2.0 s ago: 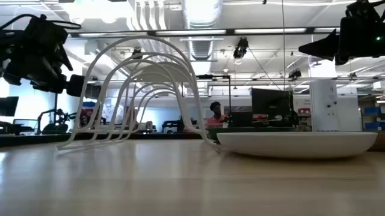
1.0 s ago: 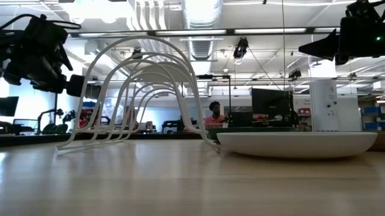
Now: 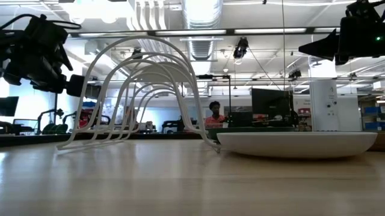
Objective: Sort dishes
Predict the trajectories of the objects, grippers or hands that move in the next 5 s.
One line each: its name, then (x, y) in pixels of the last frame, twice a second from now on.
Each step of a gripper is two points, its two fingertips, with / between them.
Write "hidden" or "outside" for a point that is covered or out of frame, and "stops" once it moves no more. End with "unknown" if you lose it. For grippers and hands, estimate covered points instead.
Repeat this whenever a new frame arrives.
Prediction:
robot's left gripper: (59, 89)/(59, 89) (59, 89)/(59, 89) (84, 83)/(84, 83) (123, 38)/(123, 38) (135, 19)/(135, 19) (143, 28)/(143, 28) (145, 42)/(145, 42) (136, 50)/(136, 50) (131, 49)/(131, 49) (122, 38)/(122, 38) (116, 35)/(116, 35)
robot's right gripper: (299, 49)/(299, 49) (299, 49)/(299, 49) (301, 37)/(301, 37) (301, 37)/(301, 37) (300, 38)/(300, 38) (293, 47)/(295, 49) (272, 55)/(280, 58) (261, 79)/(269, 81) (250, 102)/(258, 103) (253, 117)/(261, 116) (253, 122)/(260, 123)

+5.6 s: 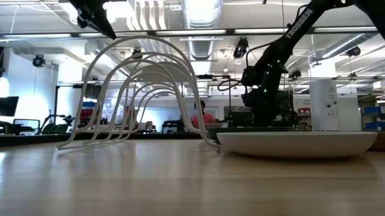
dark green plate: (250, 134) (250, 133) (248, 133) (243, 117) (237, 76) (222, 54) (208, 44) (193, 35) (185, 39) (179, 45) (176, 58)
robot's left gripper: (115, 39)/(115, 39) (115, 39)/(115, 39) (115, 39)/(115, 39) (115, 39)/(115, 39) (123, 31)/(123, 31) (133, 19)/(133, 19) (141, 21)/(141, 21) (132, 1)/(132, 1) (130, 1)/(130, 1) (131, 2)/(131, 2) (134, 6)/(134, 6)
robot's right gripper: (256, 132)/(262, 132) (258, 138)/(262, 138) (258, 134)/(258, 134) (256, 104)/(256, 104) (255, 60)/(255, 60) (246, 40)/(246, 40) (238, 24)/(238, 24) (227, 31)/(227, 31) (221, 32)/(221, 32) (216, 39)/(216, 39) (212, 48)/(212, 48)

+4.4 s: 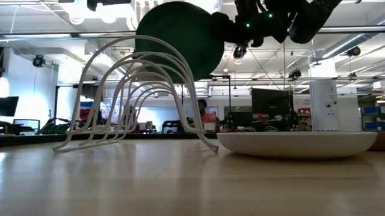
dark green plate: (179, 43) (176, 56) (174, 69) (173, 76) (174, 85) (175, 91) (175, 92) (175, 92) (150, 98) (154, 98) (154, 98)
robot's left gripper: (131, 1)/(131, 1) (133, 5)/(133, 5) (134, 6)/(134, 6) (137, 10)/(137, 10) (137, 10)/(137, 10) (137, 10)/(137, 10) (137, 11)/(137, 11) (137, 12)/(137, 12) (137, 14)/(137, 14) (136, 19)/(136, 19) (138, 19)/(138, 19)
robot's right gripper: (216, 37)/(216, 37) (213, 45)/(213, 45) (210, 55)/(210, 55) (208, 60)/(208, 60) (208, 66)/(208, 66) (207, 69)/(208, 69) (206, 69)/(210, 68) (205, 65)/(212, 64) (202, 65)/(211, 64) (205, 60)/(214, 59) (251, 71)/(259, 72)

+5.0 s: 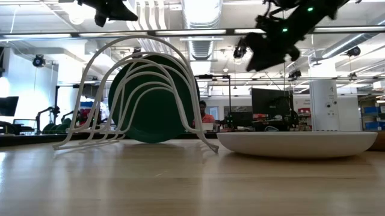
white plate: (297, 145) (297, 145) (297, 145) (297, 145) (297, 145) (297, 144) (298, 143) (285, 138) (267, 98) (236, 54) (205, 36)
robot's left gripper: (138, 19)/(138, 19) (143, 14)/(143, 14) (145, 12)/(145, 12) (144, 11)/(144, 11) (145, 14)/(145, 14) (148, 18)/(148, 18) (148, 18)/(148, 18) (148, 18)/(148, 18) (148, 18)/(148, 18) (150, 11)/(150, 11) outside
robot's right gripper: (251, 71)/(259, 72) (280, 83)/(286, 86) (283, 118)/(286, 120) (277, 131)/(279, 133) (280, 124)/(279, 128) (283, 140)/(282, 142) (278, 143)/(278, 144) (272, 134)/(272, 134) (262, 85)/(262, 85) (248, 40)/(248, 40) (225, 20)/(225, 20)

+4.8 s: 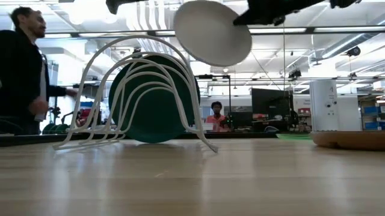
white plate: (212, 34) (195, 40) (177, 47) (162, 56) (161, 74) (161, 90) (158, 101) (154, 108) (150, 109) stops
robot's left gripper: outside outside outside outside outside outside outside outside outside (143, 4)/(143, 4) (149, 16)/(149, 16)
robot's right gripper: (233, 22)/(233, 22) (216, 18)/(216, 18) (195, 26)/(195, 26) (188, 38)/(188, 38) (185, 53)/(185, 53) (182, 63)/(183, 62) (180, 64)/(184, 61) (176, 54)/(183, 49) (199, 55)/(204, 51) (259, 64)/(264, 65) (296, 85)/(302, 86)

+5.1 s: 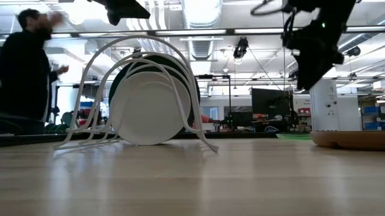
brown wooden plate: (363, 140) (363, 140) (363, 140) (351, 135) (322, 122) (292, 109) (256, 92) (217, 72) (178, 53) (164, 65) (158, 75)
robot's left gripper: (149, 17)/(149, 17) (147, 10)/(147, 10) (148, 9)/(148, 9) (148, 9)/(148, 9) (148, 9)/(148, 9) (148, 9)/(148, 9) (150, 3)/(150, 3) stops
robot's right gripper: (302, 93)/(309, 93) (328, 118)/(334, 117) (336, 127)/(342, 124) (348, 146)/(351, 141) (344, 142)/(344, 141) (306, 112)/(306, 112) (259, 53)/(259, 53) (229, 36)/(229, 36) (205, 38)/(205, 38) (195, 54)/(195, 54) (191, 62)/(191, 62)

